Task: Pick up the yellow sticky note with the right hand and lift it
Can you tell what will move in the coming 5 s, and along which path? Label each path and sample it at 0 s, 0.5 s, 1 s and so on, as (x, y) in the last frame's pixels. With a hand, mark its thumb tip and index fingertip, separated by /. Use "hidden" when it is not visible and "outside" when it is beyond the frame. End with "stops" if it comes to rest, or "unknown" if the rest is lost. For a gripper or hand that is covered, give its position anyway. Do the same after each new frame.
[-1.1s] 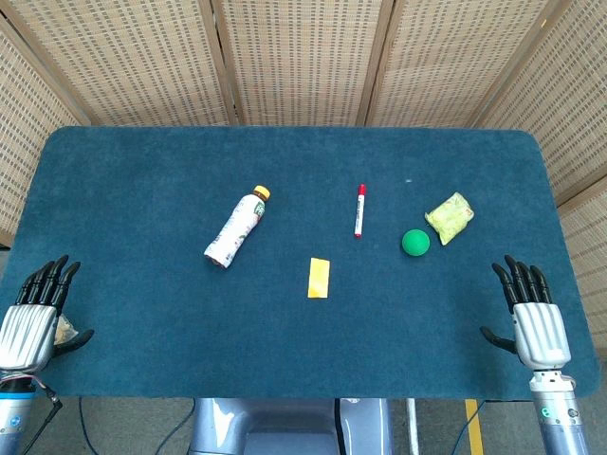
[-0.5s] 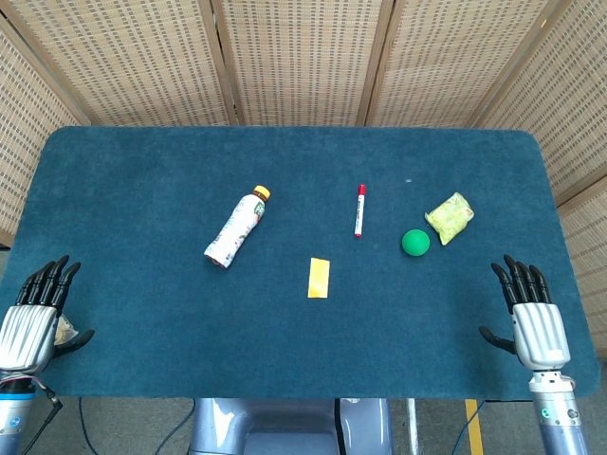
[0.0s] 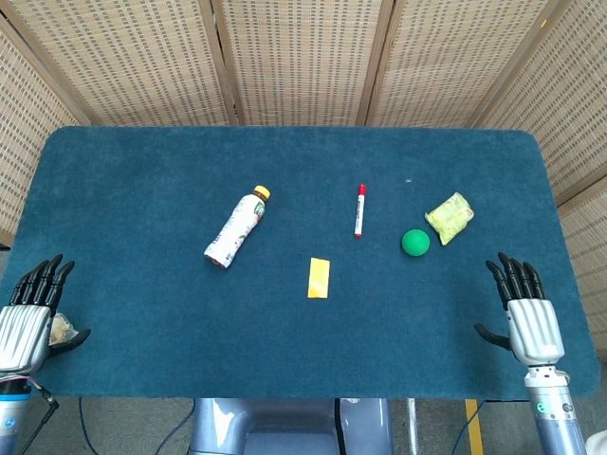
left hand: (89, 331)/(74, 262) (87, 328)/(70, 259) (83, 326)/(64, 257) (81, 323)/(58, 254) (79, 320)/(55, 251) (78, 319)/(54, 251) (78, 319)/(53, 250) (78, 322)/(55, 252) stops
right hand: (475, 325)/(487, 262) (413, 303)/(414, 240) (348, 306)/(343, 244) (323, 306)/(316, 246) (316, 303)/(309, 247) (313, 300)/(307, 245) (310, 280)/(301, 242) (313, 296)/(303, 249) (312, 301)/(302, 251) (311, 296)/(303, 247) (313, 291)/(306, 255)

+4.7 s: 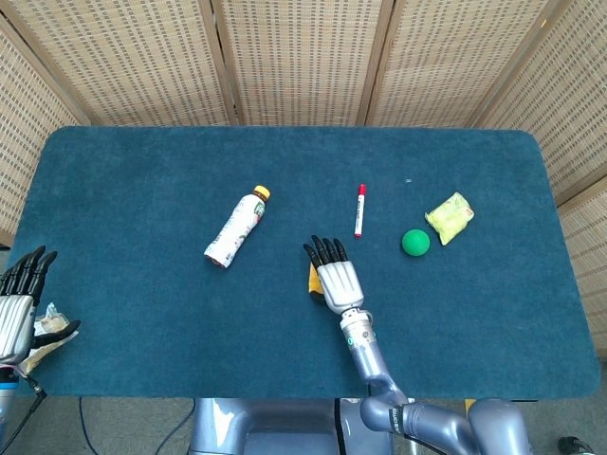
yellow sticky note: (319, 276) (319, 274) (319, 273) (319, 272) (319, 271) (319, 270) (318, 268) (317, 264) (314, 254) (316, 245) (363, 254)
right hand: (311, 293)/(303, 246) (313, 290)/(308, 262) (315, 287)/(314, 273) (317, 286)/(316, 277) (316, 284)/(315, 277) (316, 281)/(315, 274) (316, 277)/(315, 270) (316, 267)/(315, 260) (313, 256)/(312, 250) (315, 248)/(313, 242) (363, 257)/(363, 250)

